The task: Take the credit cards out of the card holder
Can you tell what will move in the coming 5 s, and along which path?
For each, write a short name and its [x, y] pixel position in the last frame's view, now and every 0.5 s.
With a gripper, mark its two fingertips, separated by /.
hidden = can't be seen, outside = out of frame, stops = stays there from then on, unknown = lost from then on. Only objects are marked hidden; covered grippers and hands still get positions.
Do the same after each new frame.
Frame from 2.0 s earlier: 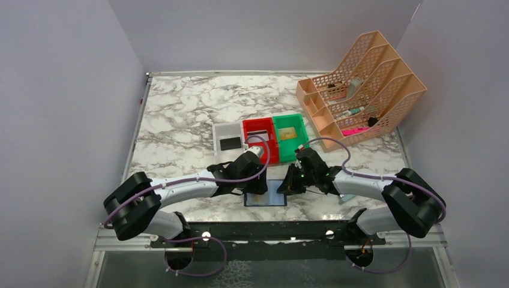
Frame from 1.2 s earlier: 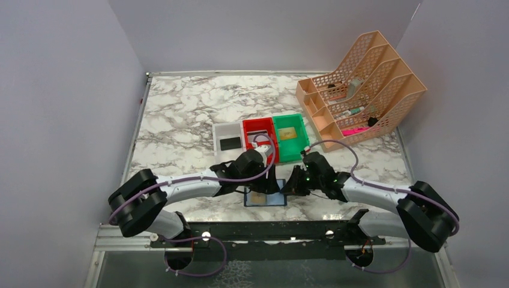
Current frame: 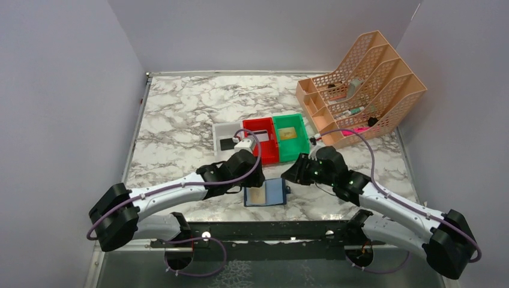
robot's left gripper: [251, 177]/[264, 178] [221, 173]/[236, 170] [216, 173]/[230, 168] [218, 175]/[233, 171] [222, 175]/[237, 171] [227, 175]/[241, 172] [216, 173]/[231, 168] [215, 174]/[230, 169] [221, 177]/[236, 173] [230, 178]/[244, 176] [241, 179]/[254, 178]
robot's right gripper: [281, 176]/[285, 176] [255, 187]/[267, 184] [250, 194]/[263, 190] [255, 191]/[257, 191] [256, 191]/[256, 191] [255, 190]/[260, 189] [246, 193]/[259, 189] [252, 191]/[252, 191] [253, 193]/[255, 192] [260, 190]/[263, 189] [261, 189]/[263, 189]

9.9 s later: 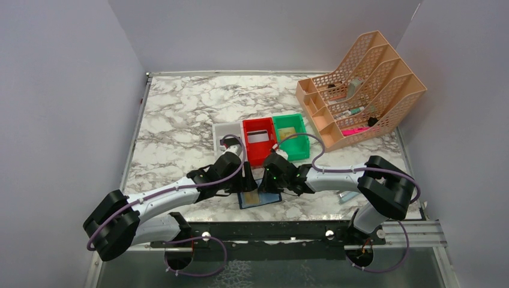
gold credit card with black stripe: [251, 193] hidden hidden hidden hidden [274, 193] [274, 193] stops
robot's left gripper: [243, 187]/[257, 186] [248, 185]/[261, 184] [258, 186]/[271, 186] [269, 185]/[281, 185] [271, 186]/[283, 187] [258, 178]/[272, 178] [264, 185]/[277, 186] [264, 189]/[276, 190] [266, 191]/[273, 191] [265, 193]/[267, 193] [265, 193]/[265, 193]
robot's right gripper: [260, 190]/[260, 190] [259, 190]/[260, 190] [270, 192]/[273, 192] [294, 188]/[298, 190] [296, 183]/[301, 185] [277, 190]/[280, 191] stops

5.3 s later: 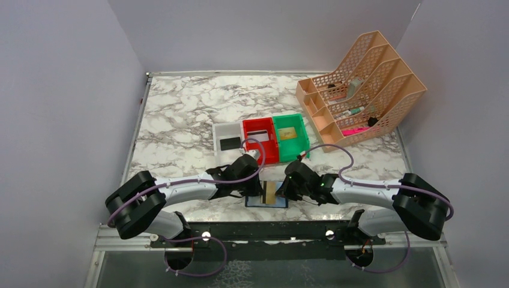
gold credit card with black stripe: [269, 192] [269, 192] [269, 192] [269, 192] [262, 185] [259, 172] [263, 170] [267, 173] [269, 173] [270, 173] [280, 153]
robot's left gripper: [263, 193]/[263, 193] [264, 192]/[264, 192] [264, 194]/[267, 194] [265, 194]/[265, 194] [259, 184]/[259, 184] [257, 172]/[257, 172] [258, 174]/[258, 174] [262, 174]/[262, 174] [263, 172]/[263, 172] [263, 173]/[263, 173] [252, 170]/[264, 170]
robot's right gripper: [278, 193]/[280, 194] [277, 190]/[280, 191] [273, 191]/[275, 192] [273, 191]/[276, 192] [279, 191]/[284, 191] [279, 169]/[289, 172] [272, 173]/[278, 176] [271, 174]/[272, 175] [271, 176]/[271, 176] [272, 176]/[272, 176] [280, 159]/[280, 159]

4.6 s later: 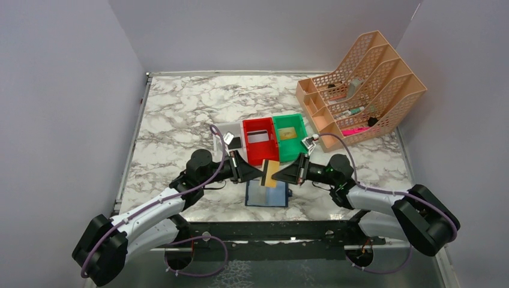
gold credit card with black stripe: [270, 173] [282, 148] [299, 136] hidden hidden hidden hidden hidden hidden hidden hidden
robot's left gripper: [262, 173]/[264, 173] [246, 166]/[260, 166] [218, 159]/[239, 159] [206, 160]/[229, 161] [206, 160]/[229, 163] stops
robot's right gripper: [272, 176]/[272, 176] [285, 150]/[285, 150] [300, 139]/[300, 139] [298, 133]/[298, 133] [290, 130]/[290, 130] [290, 131]/[290, 131] [289, 132]/[290, 130] [290, 132]/[290, 131] [289, 133]/[289, 133] [289, 128]/[289, 128] [289, 128]/[289, 127]

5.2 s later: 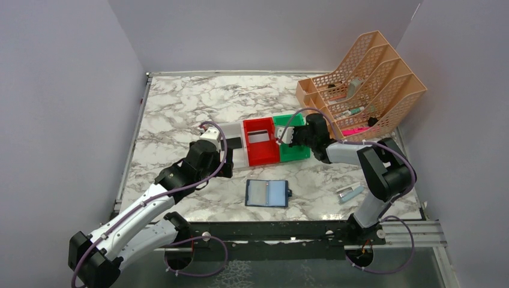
robot's left gripper: [209, 160]/[232, 164] [209, 160]/[232, 164] [209, 160]/[232, 164] [210, 160]/[233, 164] [204, 156]/[227, 158] [203, 156]/[227, 158] [203, 156]/[227, 158] [206, 158]/[229, 159] [216, 165]/[238, 165] [219, 170]/[239, 168] [228, 172]/[246, 170]
robot's right gripper: [289, 129]/[289, 128] [292, 123]/[293, 120] [279, 149]/[282, 147] [267, 181]/[273, 179] [252, 193]/[260, 191] [254, 191]/[260, 189] [255, 189]/[255, 189] [259, 191]/[259, 191] [256, 194]/[267, 191] [261, 189]/[263, 189] [265, 187]/[265, 187]

